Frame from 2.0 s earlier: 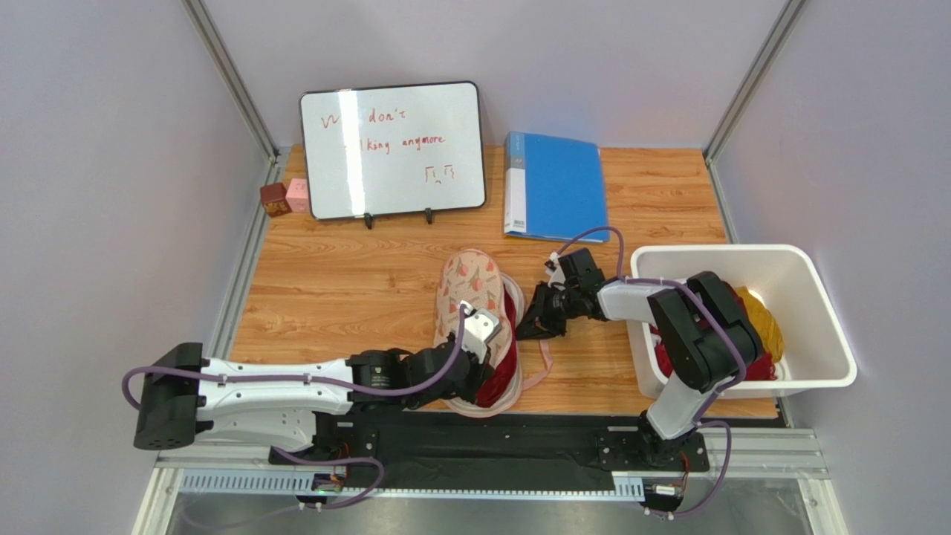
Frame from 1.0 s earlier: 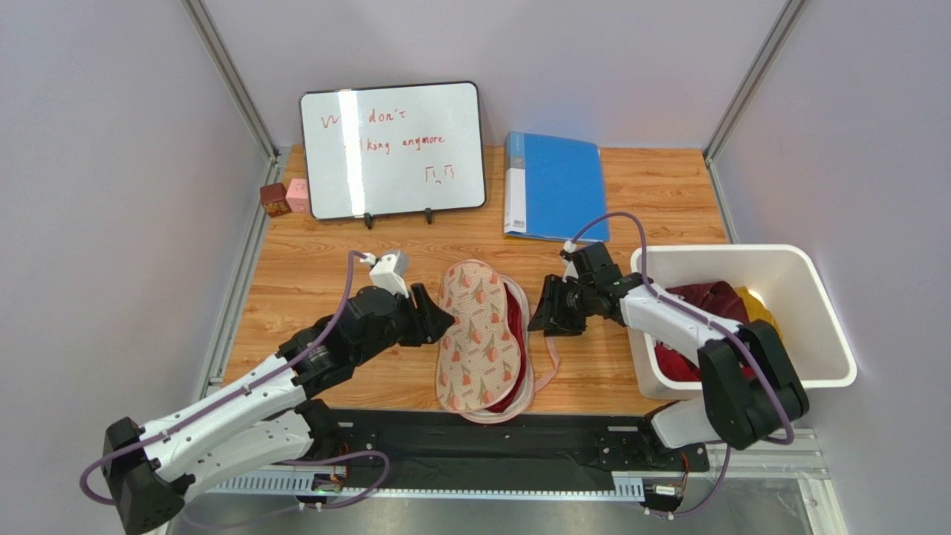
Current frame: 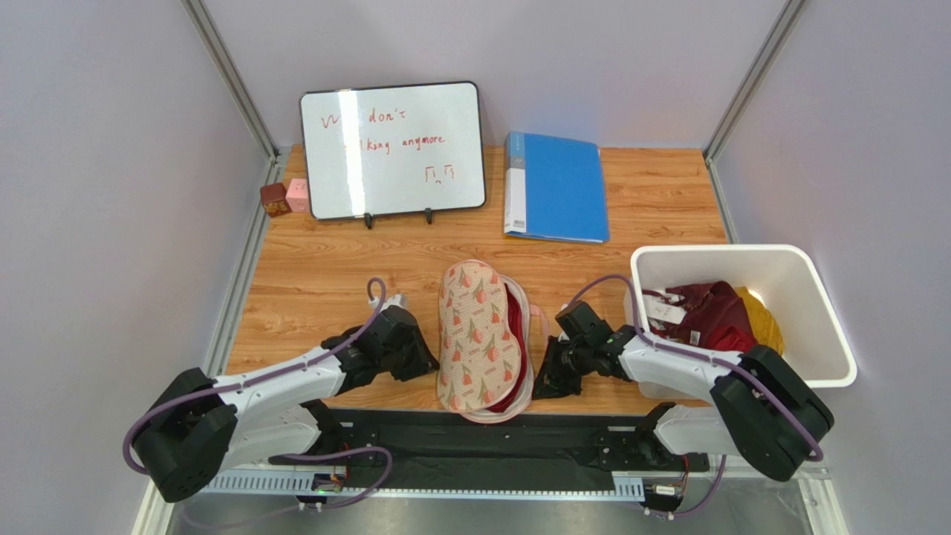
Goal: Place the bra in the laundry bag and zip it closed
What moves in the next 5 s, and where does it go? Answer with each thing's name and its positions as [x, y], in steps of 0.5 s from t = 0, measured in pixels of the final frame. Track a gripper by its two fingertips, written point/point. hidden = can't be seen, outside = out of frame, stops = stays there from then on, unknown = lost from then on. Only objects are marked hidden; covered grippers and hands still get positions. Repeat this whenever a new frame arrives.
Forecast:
pink patterned laundry bag: [483, 340] [462, 336] [462, 336] [458, 336] [456, 330] [455, 312] stops
dark red bra: [489, 343] [468, 331] [468, 331] [464, 331] [460, 326] [454, 308] stops
robot's left gripper: [433, 368]/[438, 366] [429, 389]/[435, 386] [391, 345]/[412, 336] [376, 318]/[402, 307] [380, 320]/[402, 312] [384, 349]/[408, 338] [374, 339]/[398, 325] [376, 326]/[397, 315] [380, 295]/[414, 286] [396, 277]/[426, 280] [401, 274]/[425, 285]
robot's right gripper: [531, 396]/[531, 396] [516, 302]/[517, 303] [528, 303]/[545, 305] [518, 385]/[544, 384] [505, 384]/[521, 387] [513, 284]/[534, 291] [508, 346]/[534, 346] [503, 284]/[525, 283] [492, 311]/[511, 310] [497, 326]/[515, 324] [497, 329]/[514, 327]

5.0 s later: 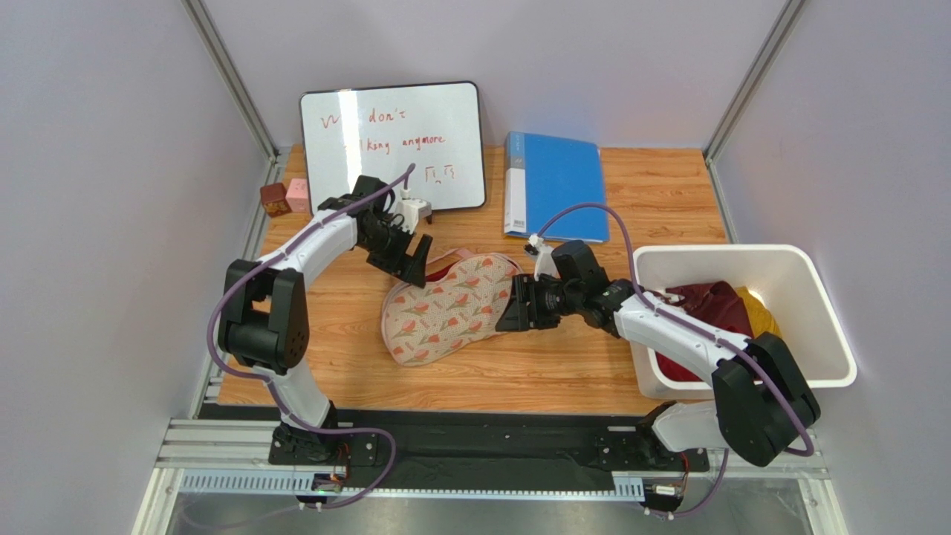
pink patterned laundry bag: [452, 306] [452, 306] [481, 329] [495, 347] [498, 351] [498, 351] [498, 351] [496, 352] [493, 348] stops
dark red bra: [450, 302] [450, 302] [476, 325] [488, 343] [490, 346] [490, 346] [490, 346] [489, 349] hidden hidden hidden
robot's left gripper: [400, 274]/[424, 285] [411, 280]/[427, 289] [437, 300]/[446, 303] [449, 322]/[466, 323] [455, 318]/[465, 318] [469, 314]/[475, 314] [465, 318]/[472, 319] [470, 322]/[473, 323] [479, 330]/[479, 330] [439, 322]/[463, 325] [445, 335]/[464, 340]
robot's right gripper: [497, 328]/[514, 327] [496, 329]/[513, 327] [494, 316]/[515, 316] [489, 322]/[511, 323] [479, 336]/[494, 336] [477, 328]/[488, 328] [479, 325]/[479, 325] [479, 324]/[479, 324] [465, 314]/[465, 314] stops

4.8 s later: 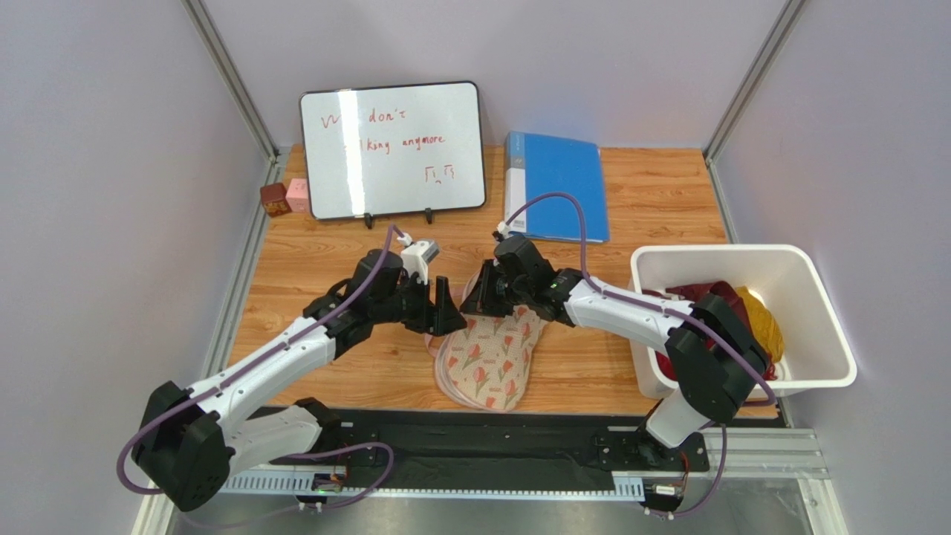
pink patterned laundry bag: [489, 343] [487, 341] [483, 338] [481, 332] [477, 327] [471, 326] [467, 325] [460, 316] [456, 312] stops
robot's left gripper: [445, 318]/[466, 324] [442, 345]/[458, 348] [445, 342]/[445, 342] [444, 346]/[444, 346] [435, 340]/[435, 340] [433, 338]/[438, 338] [419, 317]/[436, 317] [418, 376]/[430, 372] [418, 381]/[429, 374] [424, 371]/[432, 365] [423, 360]/[423, 360]
robot's right gripper: [463, 309]/[463, 309] [461, 309]/[461, 309] [464, 310]/[471, 311] [502, 326]/[525, 324] [498, 365]/[521, 367] [483, 357]/[503, 365] [468, 349]/[485, 361] [456, 329]/[472, 346] stops

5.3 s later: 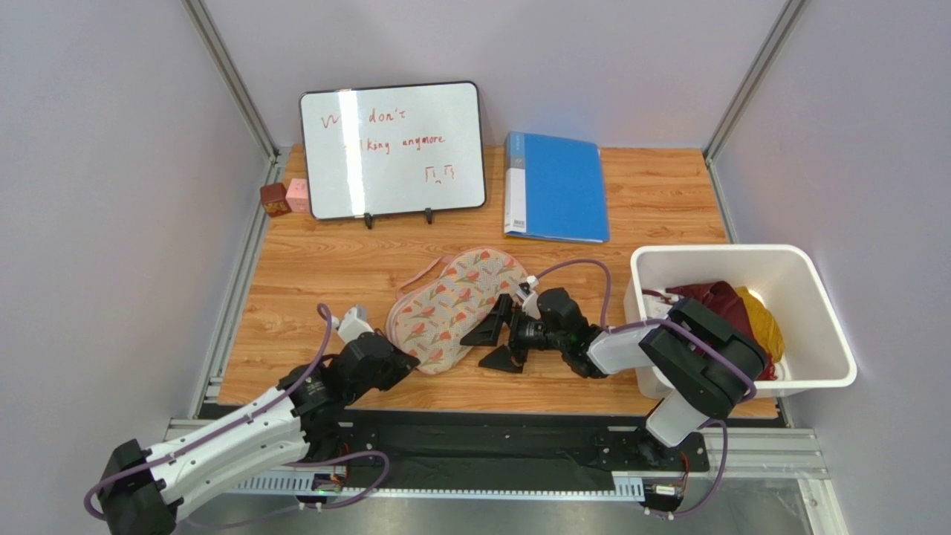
pink patterned laundry bag: [456, 309] [456, 309] [456, 309] [454, 301] [458, 295] [461, 292] [463, 290] [465, 288] [466, 288] [490, 280] [496, 284]
dark red bra: hidden hidden hidden hidden hidden hidden hidden [462, 285] [463, 285] [487, 276] [493, 279]
robot's left gripper: [416, 360]/[416, 360] [414, 360]/[423, 354] [414, 362]/[426, 354] [428, 369]/[437, 366] [427, 360]/[435, 359] [424, 357]/[438, 357] [423, 346]/[437, 346] [428, 336]/[428, 336] [425, 334]/[425, 334] [419, 352]/[419, 352] [454, 360]/[469, 365]
robot's right gripper: [460, 340]/[477, 361] [453, 345]/[470, 365] [444, 346]/[459, 362] [444, 340]/[448, 344] [447, 334]/[449, 337] [443, 328]/[445, 331] [443, 327]/[444, 330] [443, 326]/[443, 329] [446, 327]/[446, 328] [487, 319]/[487, 319] [491, 323]/[491, 323]

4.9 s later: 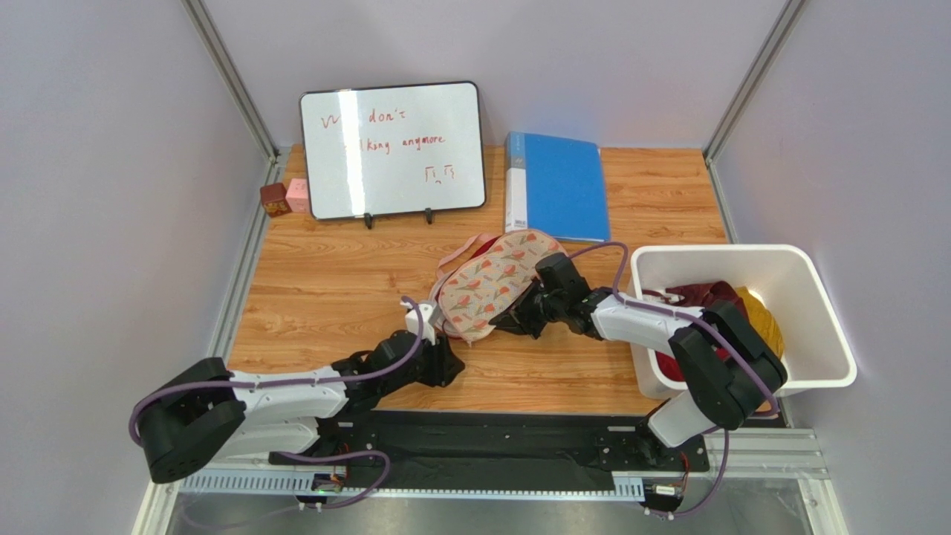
robot's left gripper: [451, 360]/[464, 363] [456, 342]/[473, 345] [457, 333]/[457, 333] [451, 344]/[460, 345] [456, 345]/[477, 351] [457, 330]/[472, 332] [462, 322]/[462, 322] [453, 326]/[453, 326] [468, 348]/[468, 348] [482, 357]/[482, 357] [493, 362]/[493, 362]
robot's right gripper: [492, 323]/[493, 323] [485, 321]/[485, 321] [485, 322]/[485, 322] [489, 327]/[489, 327] [486, 318]/[486, 319] [486, 318]/[486, 318] [485, 318]/[485, 318] [490, 319]/[490, 319] [504, 317]/[504, 317] [507, 313]/[530, 322] [504, 341]/[524, 353]

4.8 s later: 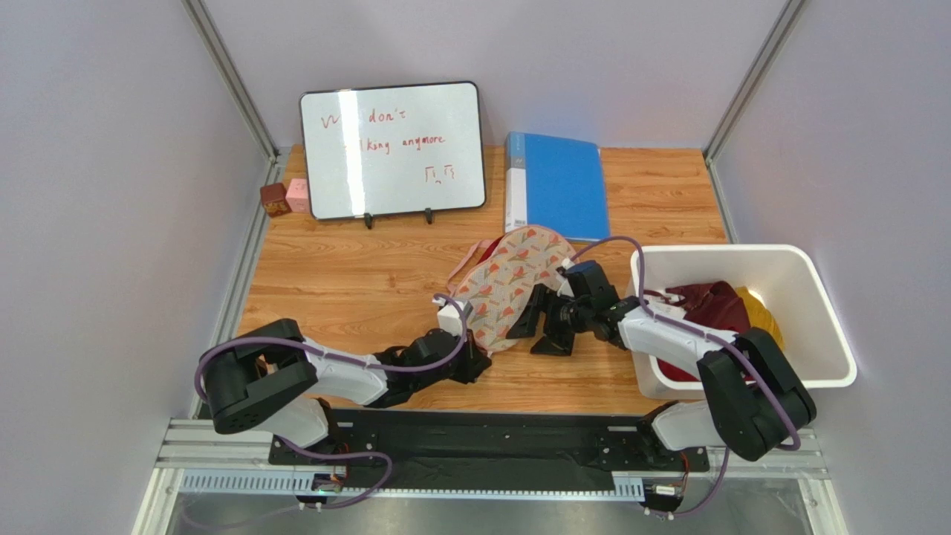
pink patterned laundry bag: [511, 287] [513, 287] [513, 287] [504, 286] [506, 288] [516, 290] [520, 288] [514, 291] [466, 297] [445, 313] [444, 320]
robot's left gripper: [491, 360]/[491, 360] [496, 362]/[496, 362] [484, 352]/[484, 352] [461, 345]/[461, 345] [486, 362]/[486, 362] [508, 361]/[508, 361] [523, 362]/[523, 362] [487, 351]/[487, 351] [461, 353]/[461, 353] [481, 354]/[481, 354] [487, 356]/[487, 356]
robot's right gripper: [507, 336]/[530, 349] [505, 335]/[513, 342] [511, 341]/[511, 341] [515, 337]/[515, 337] [510, 328]/[534, 335] [531, 349]/[556, 365] [526, 348]/[540, 362] [534, 353]/[535, 353] [521, 336]/[521, 337] [516, 337]/[541, 346] [495, 343]/[511, 350]

